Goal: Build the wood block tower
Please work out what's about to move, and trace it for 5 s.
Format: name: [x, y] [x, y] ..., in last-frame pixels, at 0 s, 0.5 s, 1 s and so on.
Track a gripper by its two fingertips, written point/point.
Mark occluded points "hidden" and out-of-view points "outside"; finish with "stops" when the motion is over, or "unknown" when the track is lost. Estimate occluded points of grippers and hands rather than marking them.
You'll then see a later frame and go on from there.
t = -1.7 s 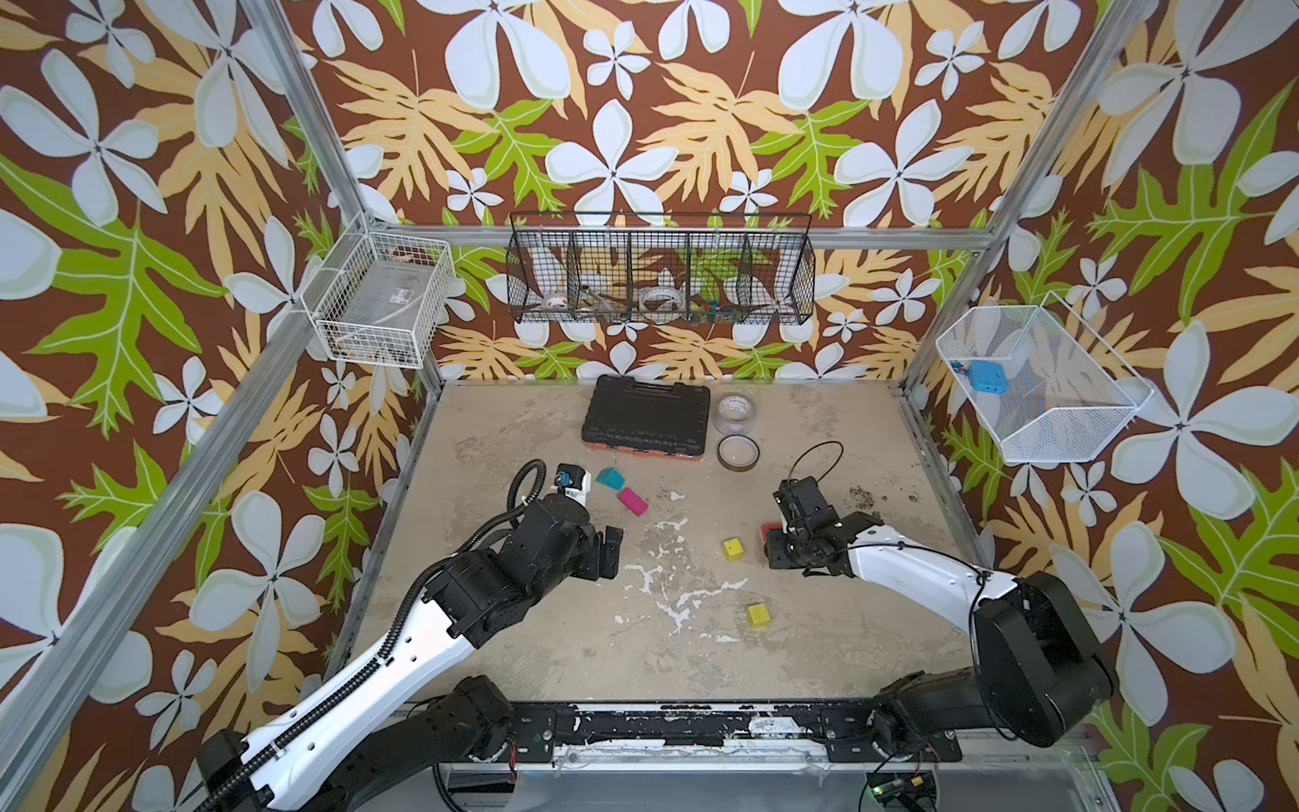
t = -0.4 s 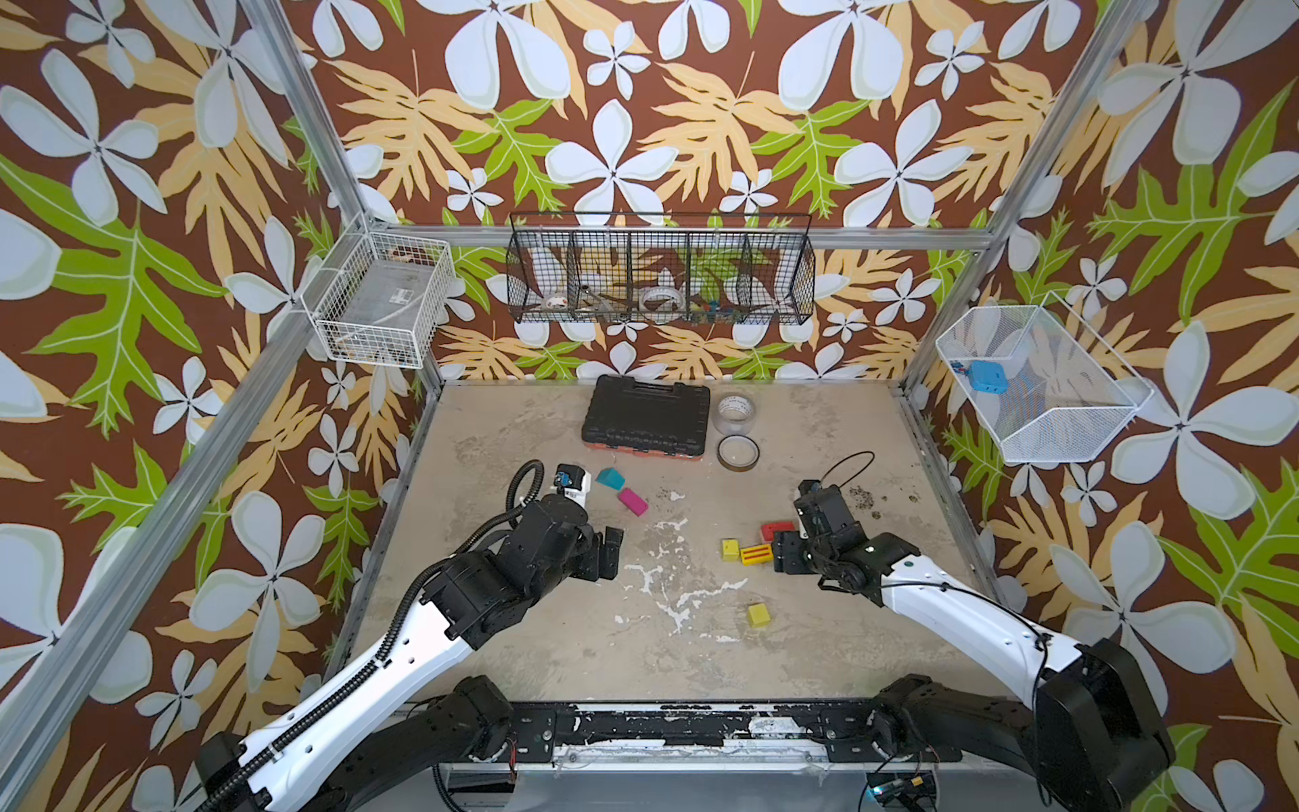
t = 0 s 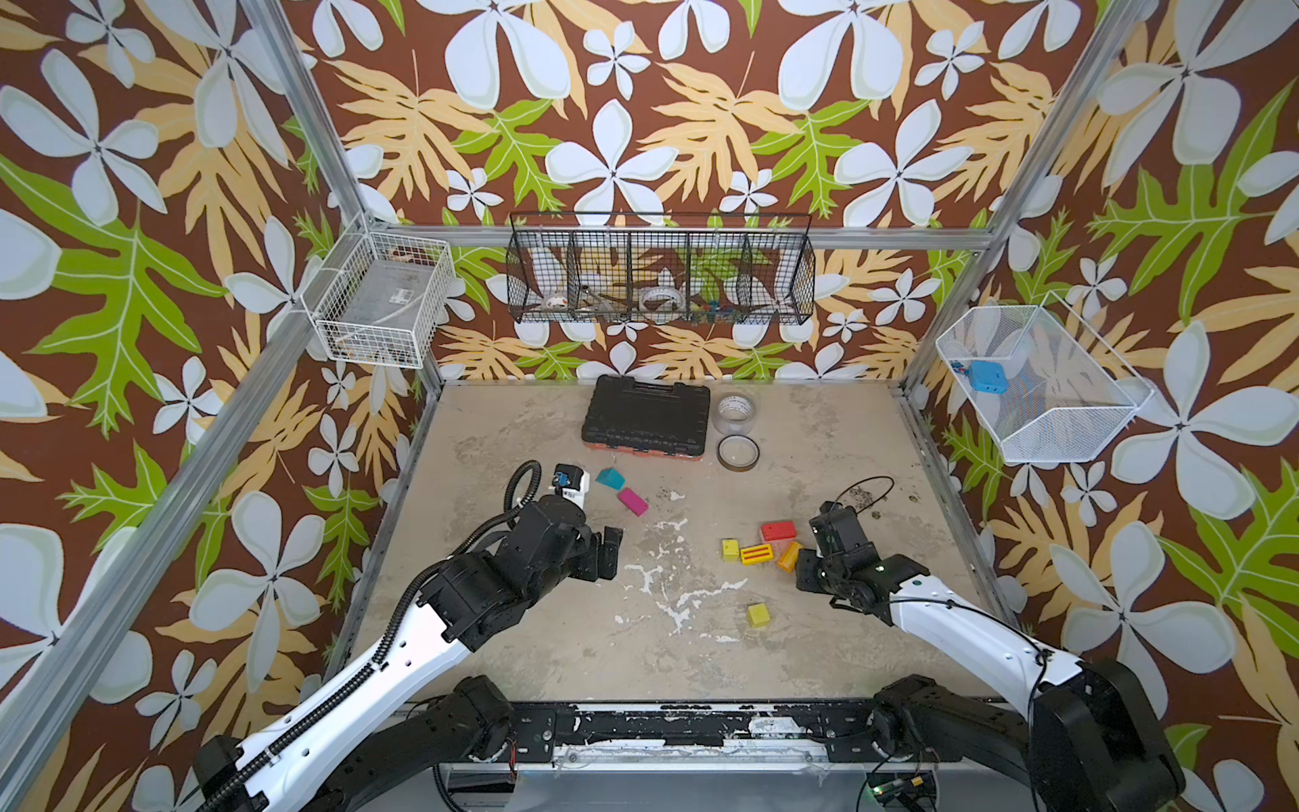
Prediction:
robot's right gripper: [796, 567]/[819, 570] [787, 563]/[809, 566] [781, 557]/[803, 559] [807, 545]/[824, 550] [805, 552]/[821, 559] [810, 544]/[826, 551] [810, 552]/[826, 559] [800, 550]/[815, 556] [797, 550]/[814, 556] [799, 547]/[817, 554] [794, 562]/[818, 569]

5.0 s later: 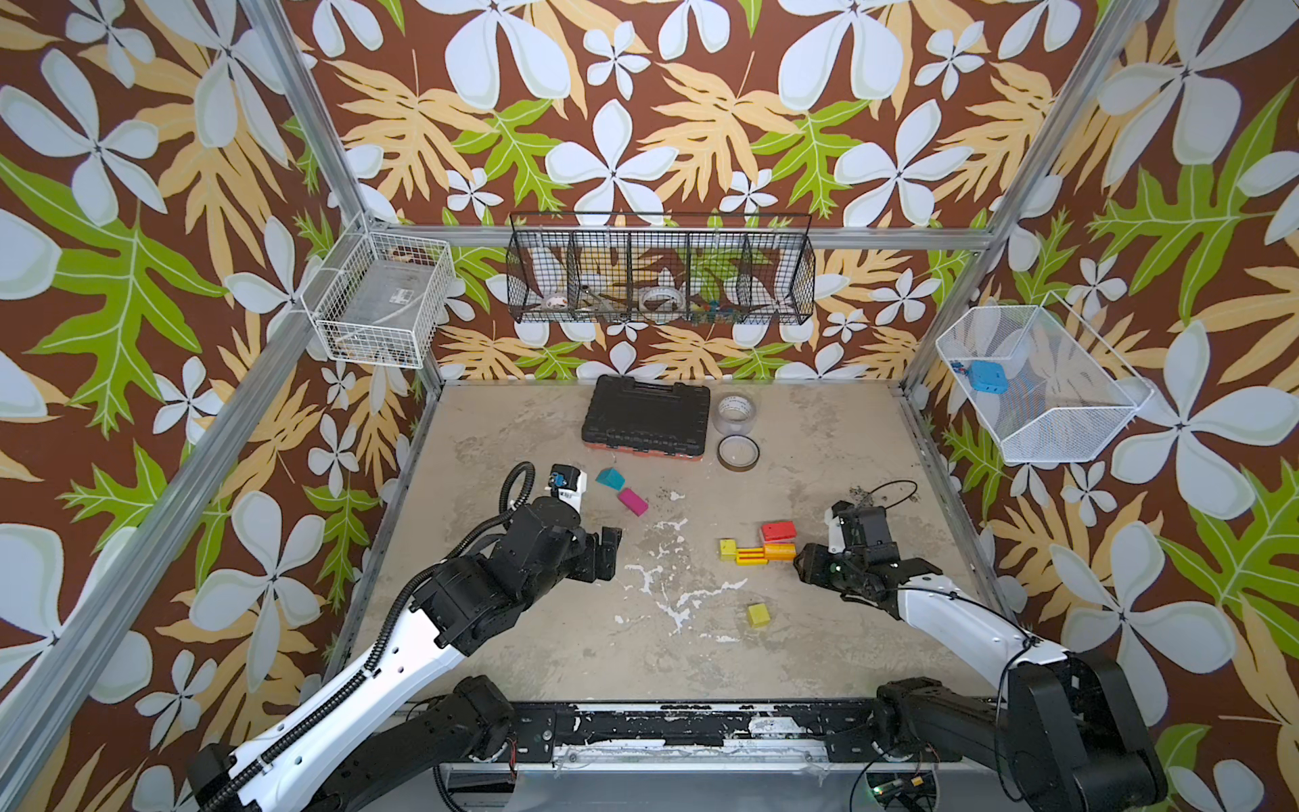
robot's right gripper: [794, 562]/[818, 569] [790, 559]/[813, 565] [781, 556]/[814, 564] [770, 556]/[805, 561] [771, 552]/[808, 558] [748, 547]/[769, 547] [737, 535]/[743, 536] [737, 545]/[743, 545] [736, 566]/[742, 566] [740, 567]/[761, 566] [744, 578]/[772, 577]

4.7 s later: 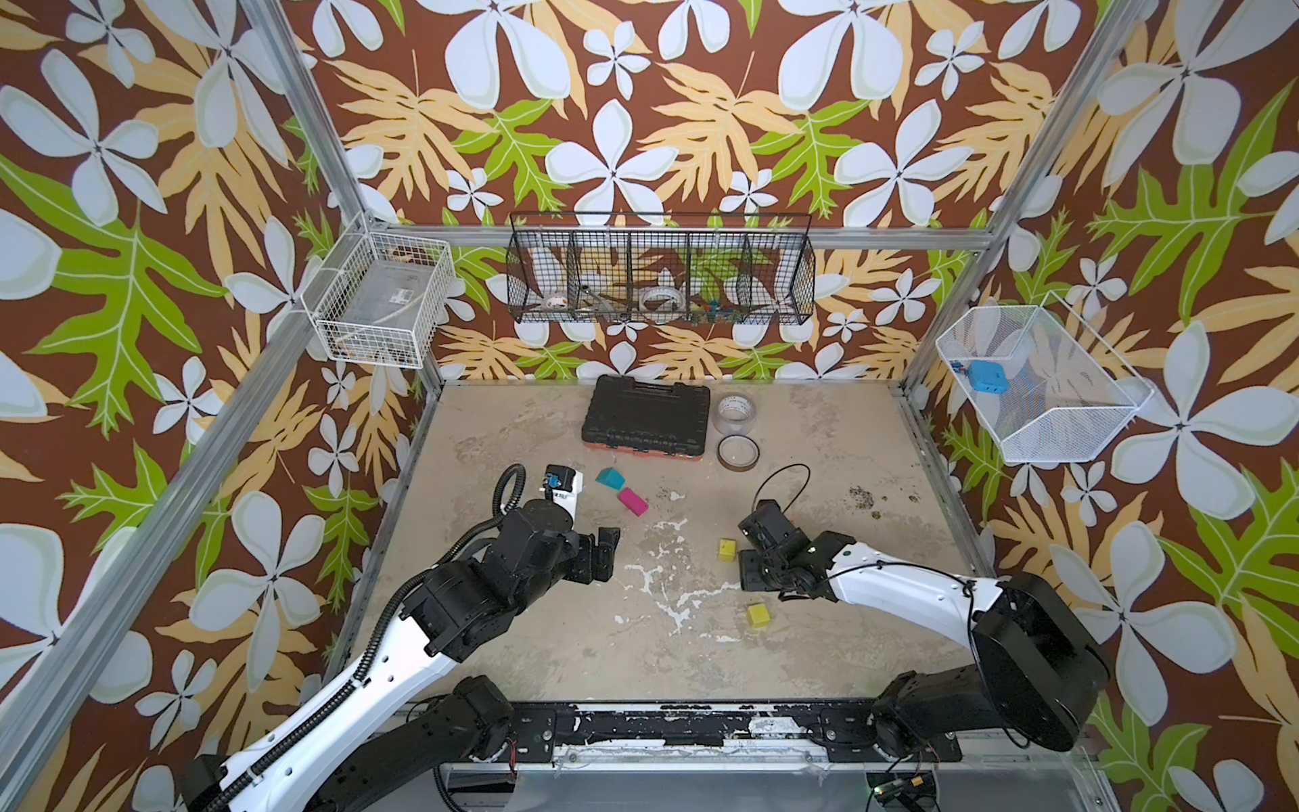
robot's left gripper: [565, 524]/[618, 533] [564, 523]/[618, 533] [564, 523]/[618, 533] [568, 525]/[622, 535] [568, 525]/[621, 535] [569, 525]/[622, 536] [569, 525]/[622, 536] [570, 526]/[622, 536] [587, 533]/[636, 547] stops
robot's right gripper: [742, 571]/[772, 570] [750, 578]/[768, 577] [724, 586]/[737, 584] [702, 602]/[728, 590] [726, 592]/[752, 584] [695, 599]/[738, 584] [690, 581]/[722, 572] [707, 575]/[730, 569] [770, 541]/[795, 542] stops

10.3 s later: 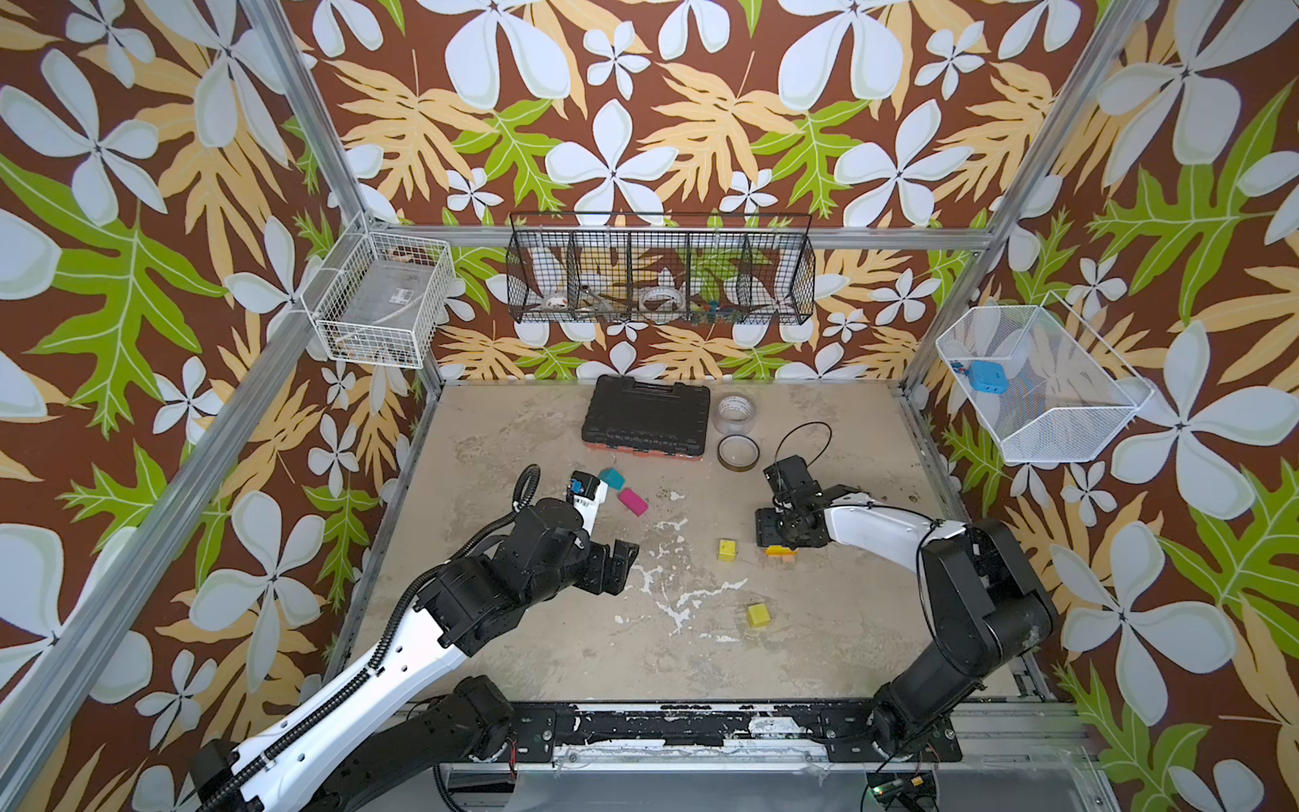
robot's left gripper: [589, 534]/[637, 551] [589, 534]/[637, 551] [630, 539]/[675, 550] [672, 558]/[710, 563] [696, 549]/[729, 552] [714, 544]/[744, 547] [720, 547]/[738, 549] [709, 530]/[726, 529] [674, 512]/[691, 507] [716, 524]/[734, 521] [748, 513]/[766, 512]
robot's right gripper: [761, 532]/[794, 533] [758, 529]/[798, 529] [773, 517]/[818, 518] [798, 528]/[845, 534] [807, 528]/[857, 538] [806, 527]/[855, 537] [806, 525]/[857, 536] [808, 524]/[859, 535] [808, 524]/[860, 536] [819, 523]/[872, 538] [843, 534]/[891, 557]

